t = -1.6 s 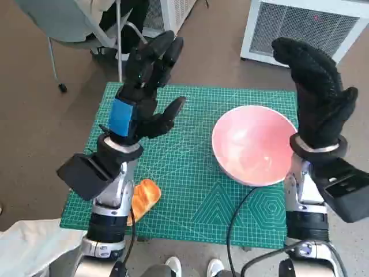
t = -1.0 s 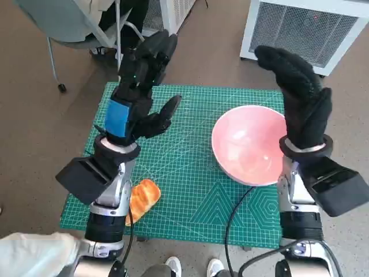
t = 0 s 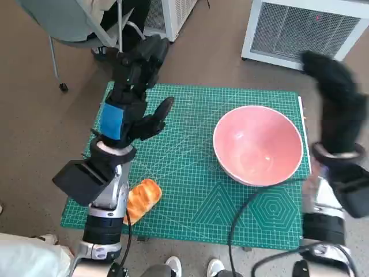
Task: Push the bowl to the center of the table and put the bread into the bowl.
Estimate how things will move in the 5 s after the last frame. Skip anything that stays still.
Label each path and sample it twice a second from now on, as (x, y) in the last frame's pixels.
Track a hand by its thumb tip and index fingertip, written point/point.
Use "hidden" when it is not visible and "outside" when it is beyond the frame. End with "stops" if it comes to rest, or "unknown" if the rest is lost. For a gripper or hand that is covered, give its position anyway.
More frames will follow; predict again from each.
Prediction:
pink bowl: (257, 145) (257, 145) (257, 145) (255, 145) (241, 142) (226, 140) (219, 139) stops
hand on the left: (172, 98)/(157, 36) (166, 100)/(151, 39) (160, 101)/(145, 41) (154, 103)/(138, 44) (148, 106)/(130, 48) (143, 110)/(122, 53) (139, 121)/(121, 68) (129, 153)/(120, 103) (125, 191)/(124, 143) (128, 219)/(135, 173) (136, 222)/(143, 179)
hand on the right: (363, 97)/(302, 55) (352, 105)/(301, 75) (340, 113)/(301, 95) (327, 119)/(297, 112) (307, 111)/(276, 108) (291, 103)/(260, 102) (288, 96)/(259, 95) (313, 83)/(276, 72) (329, 88)/(283, 59) (329, 102)/(276, 61) (324, 101)/(271, 61)

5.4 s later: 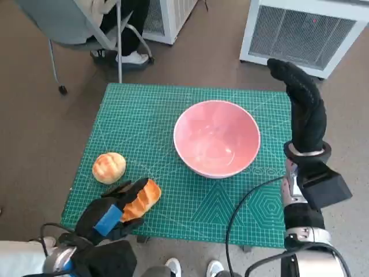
long ridged bread: (137, 202) (138, 198) (139, 194) (141, 183) (151, 139) (191, 88) (222, 93) (222, 118) (218, 146) (216, 152) (214, 137)
hand on the left: (142, 220)/(147, 179) (146, 213)/(148, 176) (147, 208)/(150, 178) (147, 197)/(151, 169) (158, 158)/(161, 127) (196, 111)/(205, 77) (223, 112)/(238, 84) (215, 129)/(238, 108) (205, 137)/(230, 107) (182, 134)/(207, 83) (124, 142)/(139, 86)
hand on the right: (322, 102)/(269, 62) (321, 103)/(268, 63) (321, 104)/(267, 63) (321, 104)/(267, 63) (321, 104)/(268, 64) (321, 104)/(268, 64) (323, 104)/(271, 65) (327, 105)/(274, 65) stops

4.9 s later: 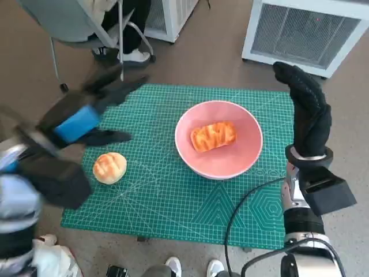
round bread bun: (110, 168) (110, 168) (110, 168) (110, 167) (114, 161) (118, 155) (128, 118) (180, 100) (217, 117) (221, 145) (214, 160)
hand on the left: (130, 137)/(146, 79) (104, 159)/(116, 108) (103, 169)/(113, 123) (110, 173)/(121, 135) (115, 168)/(126, 138) (119, 163)/(131, 141) (129, 132)/(141, 103) (176, 117)/(194, 85) (214, 129)/(233, 105) (217, 148)/(242, 119) (221, 133)/(242, 84)
hand on the right: (329, 106)/(275, 65) (326, 106)/(272, 66) (323, 105)/(268, 66) (322, 104)/(266, 66) (325, 104)/(269, 66) (327, 104)/(271, 65) (327, 104)/(272, 65) (326, 103)/(271, 65) (327, 104)/(272, 65) (334, 104)/(277, 62) (345, 101)/(285, 59)

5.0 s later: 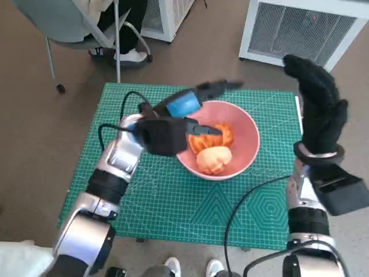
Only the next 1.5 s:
round bread bun: (214, 160) (221, 154) stops
hand on the left: (221, 133)/(242, 84) (203, 95)/(202, 27) (186, 90)/(179, 17) (175, 90)/(167, 18)
hand on the right: (345, 101)/(285, 59) (356, 92)/(288, 48) (359, 85)/(284, 38) (352, 81)/(276, 36)

